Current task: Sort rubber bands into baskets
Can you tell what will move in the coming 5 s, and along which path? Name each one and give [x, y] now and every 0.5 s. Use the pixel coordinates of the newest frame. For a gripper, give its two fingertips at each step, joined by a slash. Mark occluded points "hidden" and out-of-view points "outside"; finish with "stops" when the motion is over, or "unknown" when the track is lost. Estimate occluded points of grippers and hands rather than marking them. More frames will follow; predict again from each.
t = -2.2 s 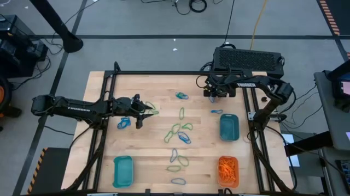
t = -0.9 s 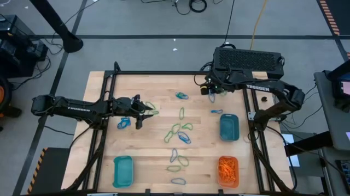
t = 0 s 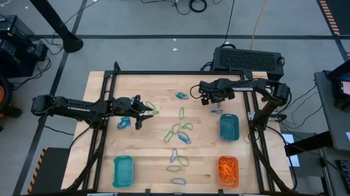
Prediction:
robot's left gripper: [153, 110]/[153, 116] [153, 110]/[153, 116] [153, 110]/[153, 116] [152, 111]/[153, 117] [152, 111]/[153, 117] [152, 111]/[153, 117] [152, 111]/[153, 117] [155, 120]/[154, 126] [155, 129]/[152, 136] stops
robot's right gripper: [215, 100]/[217, 100] [214, 101]/[218, 100] [217, 102]/[221, 101] [217, 107]/[221, 106] [218, 107]/[220, 107] [222, 104]/[222, 104] [219, 105]/[219, 105] [212, 138]/[212, 138] [217, 168]/[217, 168] [216, 177]/[216, 177] [229, 174]/[229, 174]

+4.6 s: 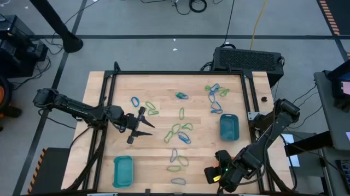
robot's left gripper: [155, 128]/[152, 135] [155, 128]/[152, 135] [155, 128]/[152, 135] [155, 128]/[152, 135] [155, 129]/[152, 136] [156, 120]/[155, 127] [158, 102]/[159, 108] [163, 105]/[162, 111] [162, 113]/[162, 118] stops
robot's right gripper: [216, 177]/[216, 177] [230, 174]/[230, 174] [232, 170]/[233, 170] [231, 169]/[235, 169] [228, 169]/[232, 168] [202, 146]/[205, 143] [197, 111]/[199, 107] [211, 105]/[214, 103] [211, 106]/[215, 105] [209, 106]/[212, 105] [211, 108]/[212, 107]

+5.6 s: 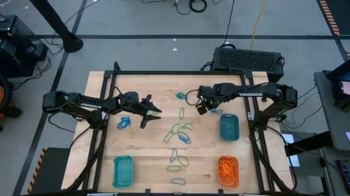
robot's left gripper: [162, 112]/[161, 118] [163, 115]/[162, 122] [164, 115]/[162, 121] [164, 115]/[162, 121] [164, 115]/[162, 121] [159, 116]/[158, 122] [139, 117]/[141, 122] [123, 113]/[128, 117] [123, 115]/[127, 119] [128, 117]/[128, 117] [135, 120]/[135, 120]
robot's right gripper: [208, 107]/[208, 107] [215, 119]/[215, 119] [227, 124]/[227, 124] [229, 125]/[230, 125] [229, 128]/[232, 126] [206, 128]/[208, 126] [178, 130]/[178, 126] [176, 133]/[176, 130] stops

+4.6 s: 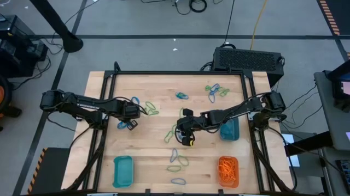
blue rubber band: [128, 124] [132, 125] [147, 123] [153, 126] [154, 125] [155, 126] [156, 126] [157, 126] [174, 128] hidden hidden
robot's left gripper: [128, 117]/[128, 117] [136, 119]/[136, 119] [149, 119]/[149, 119] [154, 122]/[154, 122] [157, 122]/[157, 122] [157, 123]/[157, 123] [157, 123]/[157, 123] [157, 122]/[157, 123] [156, 120]/[156, 126] [160, 126]/[159, 132] [160, 125]/[159, 131]
robot's right gripper: [177, 131]/[177, 128] [174, 131]/[174, 127] [158, 128]/[159, 124] [159, 122]/[159, 119] [159, 124]/[160, 121] [160, 124]/[160, 120] [160, 124]/[160, 120] [160, 122]/[160, 122] [174, 124]/[174, 124] [218, 124]/[218, 124] [233, 123]/[233, 123]

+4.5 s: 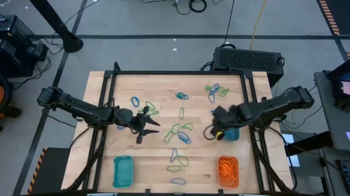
blue rubber band: [185, 139] [185, 139] [185, 139] [185, 139] [185, 139] [185, 139] [184, 140] [184, 140] [182, 140] [181, 136] [186, 132]
robot's left gripper: [160, 126]/[159, 132] [160, 125]/[159, 131] [159, 122]/[159, 128] [159, 124]/[158, 130] [158, 126]/[157, 132] [158, 126]/[156, 132] [157, 126]/[156, 132] [157, 126]/[156, 132] [157, 126]/[156, 132] [157, 126]/[156, 132] [152, 121]/[151, 127]
robot's right gripper: [218, 124]/[218, 124] [233, 123]/[233, 123] [233, 124]/[234, 123] [227, 129]/[230, 126] [192, 139]/[193, 136] [189, 145]/[190, 141] [189, 143]/[189, 139] [189, 143]/[189, 140] [187, 140]/[187, 140] [193, 133]/[193, 133] [218, 125]/[218, 125]

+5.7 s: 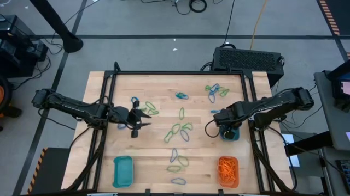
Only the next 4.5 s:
robot's left gripper: [151, 117]/[151, 123] [152, 110]/[153, 116] [150, 106]/[152, 112] [151, 109]/[152, 114] [152, 111]/[152, 117] [153, 111]/[153, 116] [154, 110]/[154, 115] stops
robot's right gripper: [233, 126]/[233, 126] [232, 129]/[232, 128] [230, 130]/[232, 127] [229, 127]/[231, 124] [203, 109]/[206, 106] [189, 96]/[192, 93] [187, 96]/[189, 94] [185, 98]/[187, 96] [187, 98]/[187, 98] [187, 95]/[187, 95]

